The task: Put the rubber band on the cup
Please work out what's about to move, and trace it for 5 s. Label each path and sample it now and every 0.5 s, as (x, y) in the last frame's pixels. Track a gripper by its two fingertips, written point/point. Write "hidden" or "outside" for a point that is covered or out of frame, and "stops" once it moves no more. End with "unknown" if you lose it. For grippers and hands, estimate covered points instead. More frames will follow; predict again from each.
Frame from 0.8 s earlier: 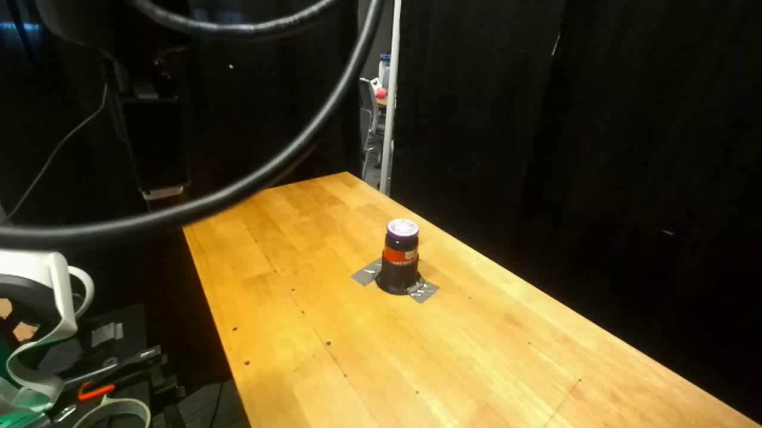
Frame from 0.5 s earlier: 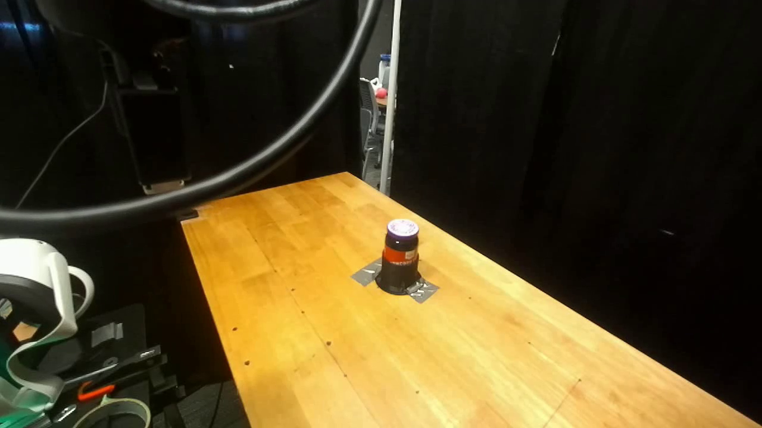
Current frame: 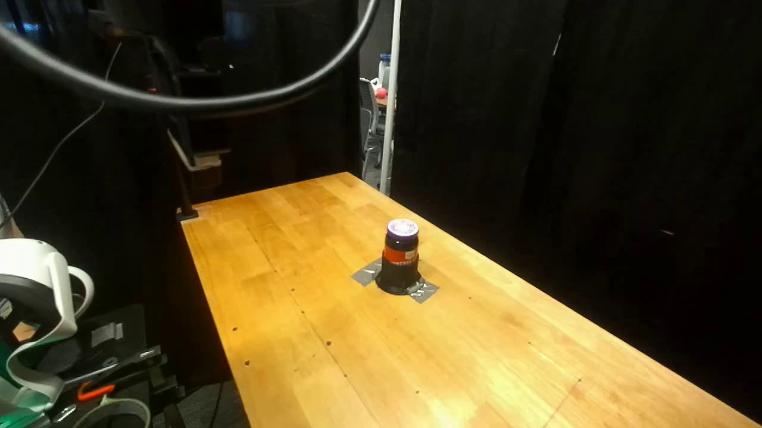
thin tan rubber band: (193, 152) (278, 150) (355, 164) (394, 194) (413, 220) (413, 232) (406, 239) (395, 247) (384, 255) (381, 246) (376, 234)
gripper: (211, 186)/(188, 143) (291, 169)/(267, 149) (369, 179)/(346, 162) (414, 209)/(390, 191) (427, 234)/(401, 214) (427, 247)/(402, 226) (421, 254)/(398, 230) (406, 258)/(386, 231) (389, 274)/(369, 244) (396, 267)/(382, 247) (380, 240)/(378, 237)

